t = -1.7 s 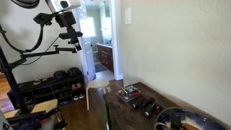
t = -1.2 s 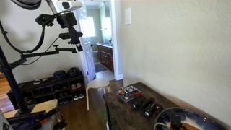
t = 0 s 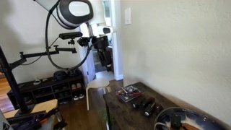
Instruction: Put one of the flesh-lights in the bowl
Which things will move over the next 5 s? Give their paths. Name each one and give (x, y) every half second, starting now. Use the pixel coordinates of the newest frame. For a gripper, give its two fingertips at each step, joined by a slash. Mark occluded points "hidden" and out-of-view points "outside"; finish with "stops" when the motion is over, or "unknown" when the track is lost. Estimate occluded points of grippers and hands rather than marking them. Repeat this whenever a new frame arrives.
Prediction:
gripper: (110, 70)/(104, 66) (114, 70)/(108, 66) (116, 75)/(110, 70) (128, 83)/(121, 77) (135, 88)/(126, 82) (134, 90)/(126, 84) (137, 98)/(129, 91) (140, 106)/(131, 97) (141, 110)/(133, 101) (142, 110)/(135, 102) (140, 107)/(136, 103)

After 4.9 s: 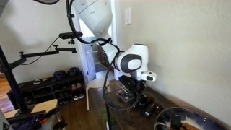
black flashlight: (140, 103) (138, 99) (136, 95) (144, 95) (152, 96) (161, 98) (176, 106) (186, 117) (191, 126) (192, 125) (193, 125)
gripper: (140, 107)/(136, 103) (139, 106)/(135, 101) (137, 100)/(132, 96) (138, 94)/(133, 90) (149, 93)/(144, 89) (166, 104)/(159, 98) (180, 112)/(172, 105) (193, 121)/(183, 113) outside/(186, 124) outside/(186, 119) (191, 115)/(173, 103)

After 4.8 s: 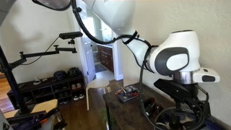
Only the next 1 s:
gripper: (199, 123)/(180, 109) (177, 104)/(161, 94) (170, 99)/(156, 90)

